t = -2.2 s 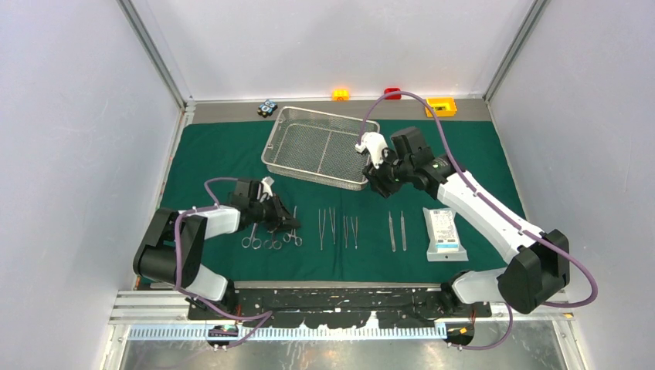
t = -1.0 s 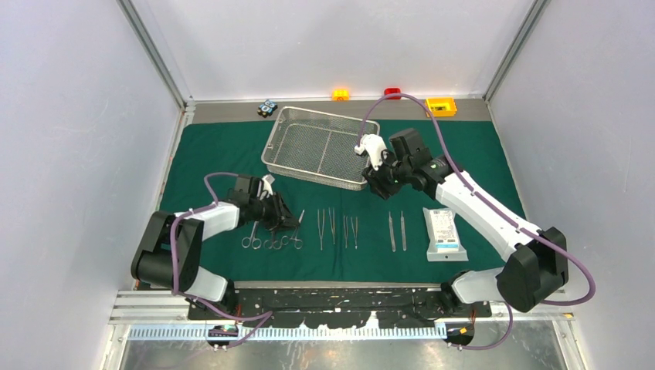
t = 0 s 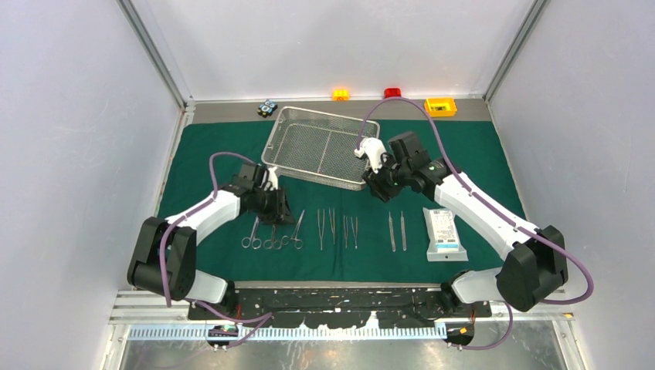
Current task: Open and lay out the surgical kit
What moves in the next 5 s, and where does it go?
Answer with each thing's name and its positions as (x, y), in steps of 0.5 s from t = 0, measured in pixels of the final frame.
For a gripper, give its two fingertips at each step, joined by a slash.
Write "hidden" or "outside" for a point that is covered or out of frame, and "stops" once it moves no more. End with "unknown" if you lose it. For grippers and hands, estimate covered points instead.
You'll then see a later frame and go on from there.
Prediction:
robot's left gripper: (286, 223)/(294, 222) (284, 231)/(291, 230) (273, 205)/(281, 205) (236, 189)/(246, 186) stops
robot's right gripper: (373, 194)/(380, 183) (373, 195)/(381, 184) (339, 211)/(344, 199) (307, 212)/(312, 203) (299, 212)/(304, 205) (299, 215)/(303, 210) stops

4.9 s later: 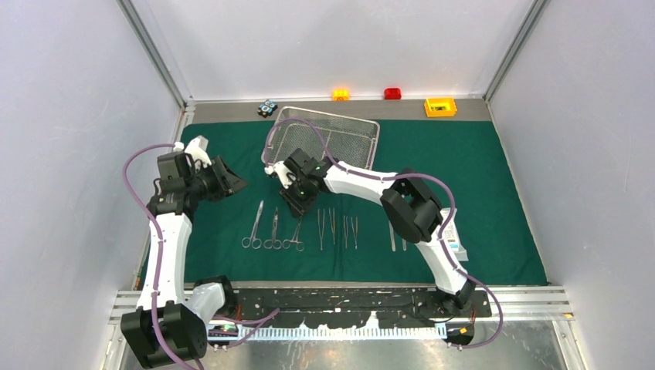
robot's right gripper: (294, 217)/(298, 212) (293, 206)/(296, 201) (298, 212)/(300, 209) (300, 215)/(302, 212) (299, 216)/(301, 214) (298, 215)/(299, 214) (299, 215)/(303, 211) (305, 241)/(308, 234) (305, 246)/(307, 239) stops

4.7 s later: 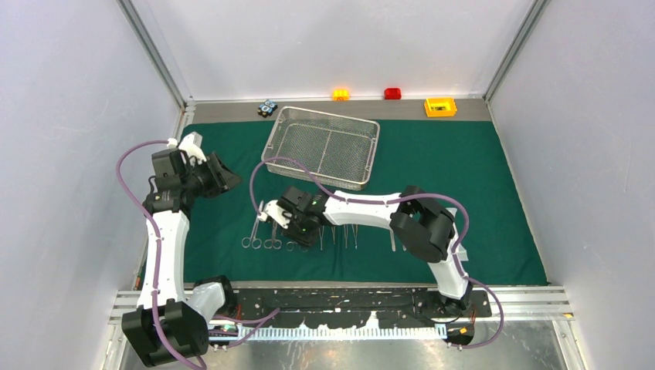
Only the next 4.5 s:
robot's left gripper: (229, 183)/(238, 179) (229, 183)/(238, 179) (228, 183)/(238, 179) (228, 183)/(238, 179) (228, 183)/(238, 179) (228, 184)/(237, 179) (222, 177)/(237, 170) (205, 151)/(232, 147) (210, 140)/(237, 141) (206, 142)/(235, 143)
robot's right gripper: (302, 246)/(304, 241) (302, 243)/(303, 241) (301, 242)/(301, 240) (300, 242)/(301, 241) (300, 242)/(300, 241) (300, 243)/(301, 239) (303, 233)/(306, 216) (367, 155)/(389, 140) (415, 139)/(444, 134) (425, 136)/(454, 133)

